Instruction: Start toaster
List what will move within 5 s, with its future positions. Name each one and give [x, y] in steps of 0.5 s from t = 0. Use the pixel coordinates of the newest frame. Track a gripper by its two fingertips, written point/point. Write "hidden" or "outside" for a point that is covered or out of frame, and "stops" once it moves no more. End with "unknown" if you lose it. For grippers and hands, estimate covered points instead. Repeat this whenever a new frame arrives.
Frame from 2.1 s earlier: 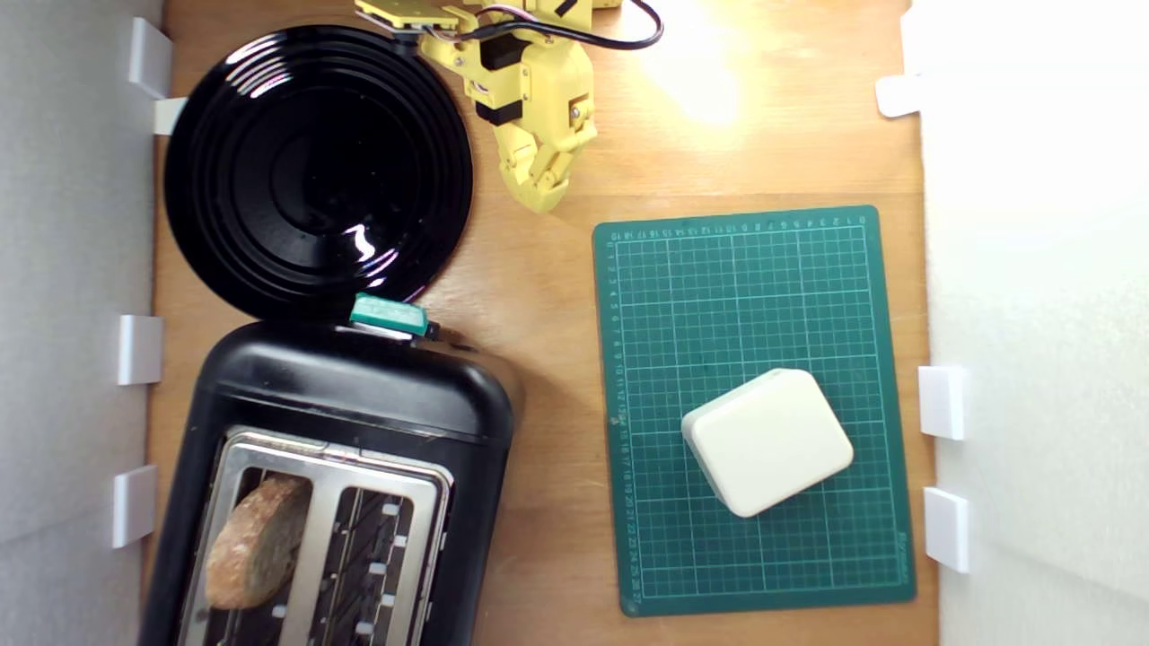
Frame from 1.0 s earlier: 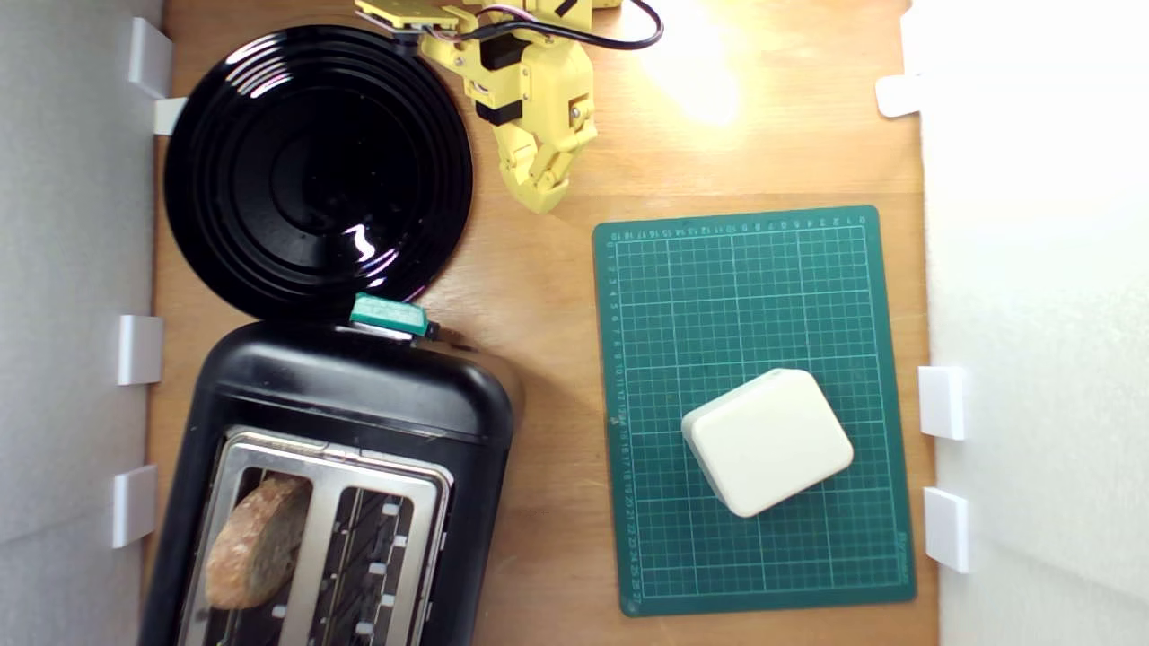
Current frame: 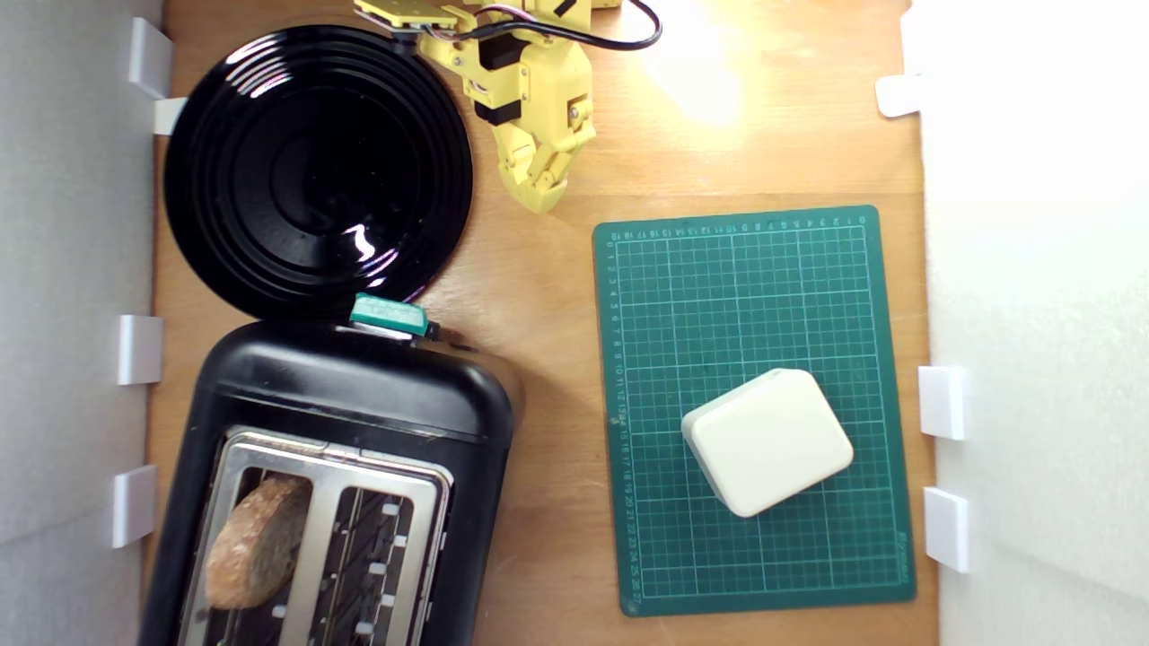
green toaster lever: [390, 314] [390, 314] [390, 314] [390, 314] [390, 314] [390, 314] [395, 317] [404, 319] [411, 321] stops
slice of bread: [257, 542] [257, 542] [257, 542] [257, 542] [257, 542] [257, 542] [271, 536] [285, 529] [294, 524] stops
yellow gripper: [533, 210]/[544, 212] [522, 196]/[533, 197] [486, 212]/[499, 215] [402, 303]/[418, 309] [401, 316]/[418, 322] [400, 329]/[418, 335] stops

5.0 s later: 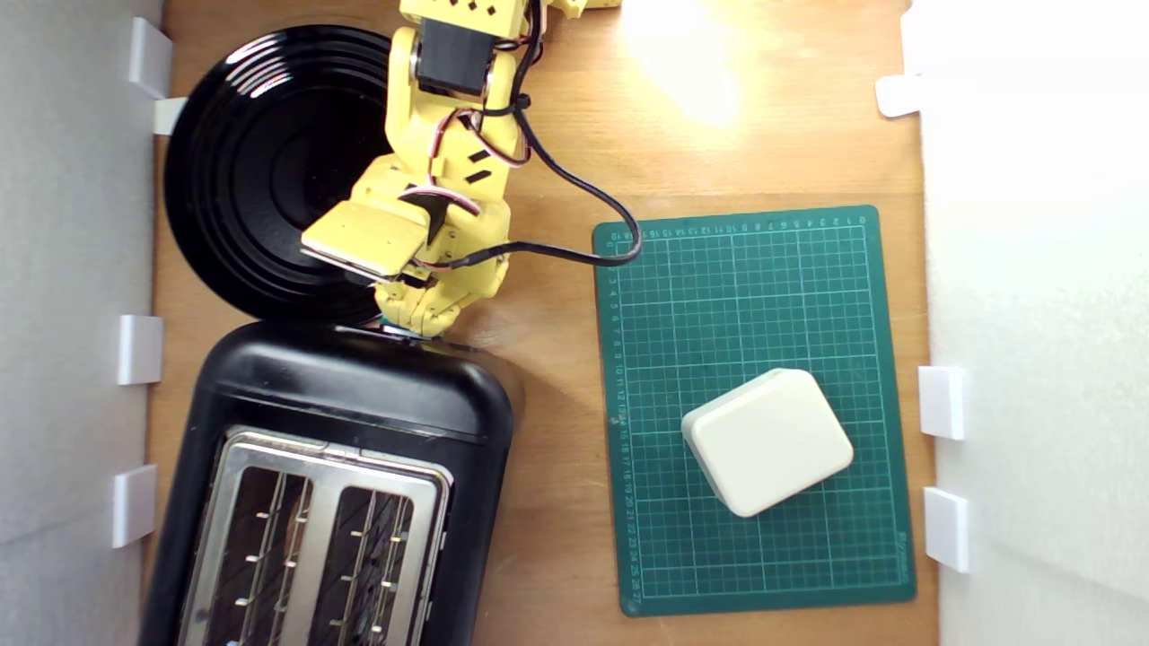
yellow gripper: [406, 325]/[420, 330] [405, 325]/[419, 330] [404, 325]/[419, 330] [407, 308]/[421, 313] [426, 286]/[439, 290] [471, 255]/[484, 258] [522, 222]/[534, 224] [538, 210]/[550, 212] [530, 211]/[542, 214] stops

